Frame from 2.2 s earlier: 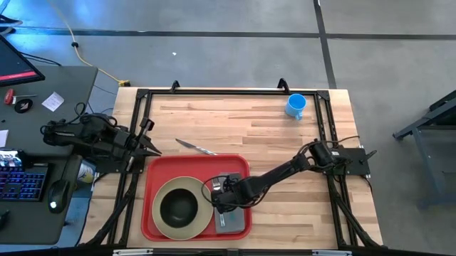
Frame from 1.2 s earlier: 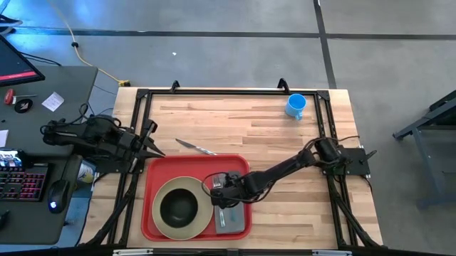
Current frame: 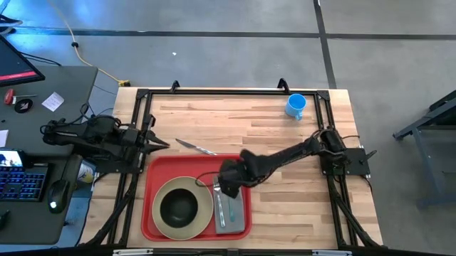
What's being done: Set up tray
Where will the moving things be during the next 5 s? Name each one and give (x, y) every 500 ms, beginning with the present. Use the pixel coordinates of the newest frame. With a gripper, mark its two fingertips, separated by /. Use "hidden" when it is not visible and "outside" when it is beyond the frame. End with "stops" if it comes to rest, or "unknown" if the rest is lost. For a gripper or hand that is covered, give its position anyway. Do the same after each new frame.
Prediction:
silver table knife: (196, 147) (196, 147) (196, 147) (196, 147) (196, 146) (197, 145) (197, 144) (197, 144) (198, 143) (203, 141) (217, 137)
robot's left gripper: (170, 144)/(169, 147) (174, 127)/(175, 130) stops
robot's right gripper: (231, 176)/(234, 170) (212, 147)/(214, 140) (209, 143)/(210, 137) (207, 151)/(207, 145) (206, 152)/(206, 146) (218, 141)/(218, 136) (211, 145)/(211, 140) (206, 151)/(206, 146) (216, 147)/(217, 142) (219, 145)/(220, 144) (230, 141)/(230, 139)

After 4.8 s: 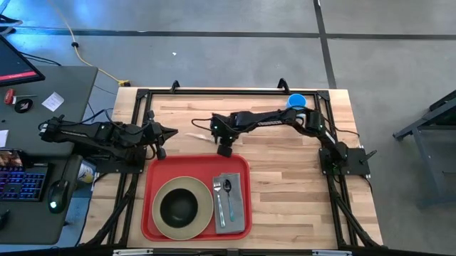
silver table knife: (208, 139) (227, 140) (237, 155) (239, 174) (238, 191) (238, 198) (237, 198) (237, 199) (238, 202) stops
robot's left gripper: (177, 129)/(178, 132) (177, 129)/(178, 131) (179, 126)/(180, 129) (181, 136)/(181, 139) (183, 142)/(183, 145) (184, 139)/(184, 142) (184, 140)/(184, 143) stops
robot's right gripper: (222, 143)/(222, 142) (238, 148)/(239, 146) (247, 163)/(249, 162) (242, 189)/(244, 188) (241, 213)/(242, 213) (242, 216)/(243, 215) (239, 216)/(240, 215) (239, 216)/(245, 214) (234, 201)/(239, 199) (231, 196)/(234, 195) (232, 199)/(239, 196)

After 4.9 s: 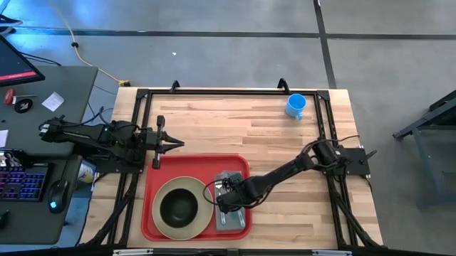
robot's right gripper: (232, 198)/(238, 196) (234, 198)/(238, 197) (236, 198)/(238, 198) (239, 197)/(239, 196) (239, 199)/(240, 198) (239, 199)/(240, 199) (240, 202)/(241, 202) (239, 199)/(240, 199) (236, 202)/(237, 202) (244, 200)/(245, 200) (238, 197)/(239, 197)

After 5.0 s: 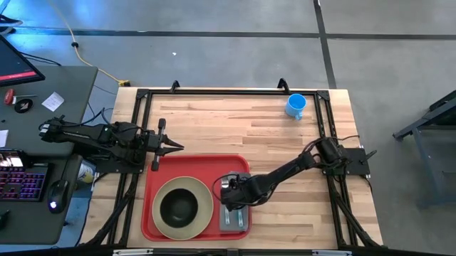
silver table knife: (239, 203) (230, 197) stops
gray folded napkin: (234, 202) (226, 196) stops
silver fork: (226, 201) (217, 195) stops
teal-handled spoon: (234, 199) (225, 193) stops
robot's right gripper: (238, 197)/(239, 197) (227, 189)/(228, 189) (229, 189)/(229, 189) (232, 189)/(233, 189) (228, 191)/(229, 191) (228, 190)/(229, 190) (226, 191)/(231, 191) (226, 191)/(234, 189) (237, 189)/(240, 184) (235, 191)/(235, 189) (235, 187)/(235, 187)

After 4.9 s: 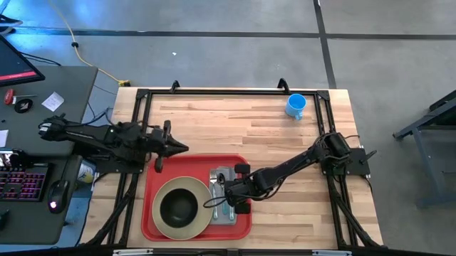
robot's right gripper: (233, 188)/(233, 188) (240, 185)/(240, 185) (239, 189)/(239, 188) (238, 183)/(238, 183) (238, 186)/(238, 186) (239, 187)/(239, 187) (229, 192)/(229, 192) (232, 192)/(232, 192) (235, 193)/(235, 193) (241, 194)/(241, 194) (241, 190)/(241, 190)

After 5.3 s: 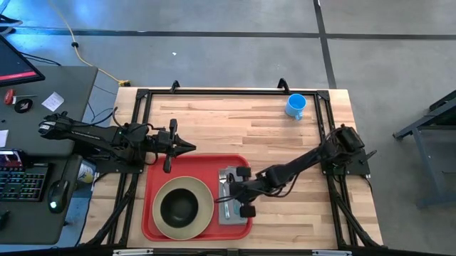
robot's left gripper: (196, 146)/(196, 150) (196, 146)/(196, 150) (196, 146)/(196, 150) (196, 146)/(196, 150) (196, 146)/(196, 150) (196, 146)/(196, 150) (196, 146)/(196, 150) (196, 146)/(196, 150) (196, 146)/(196, 149) (190, 145)/(190, 148) (175, 140)/(174, 143)
robot's right gripper: (234, 196)/(234, 196) (229, 206)/(229, 206) (228, 195)/(228, 195) (229, 197)/(229, 197) (227, 198)/(227, 198) (229, 196)/(229, 196) (226, 200)/(226, 200) (226, 198)/(226, 198) (242, 160)/(242, 160) (279, 121)/(282, 118) (294, 111)/(299, 108)

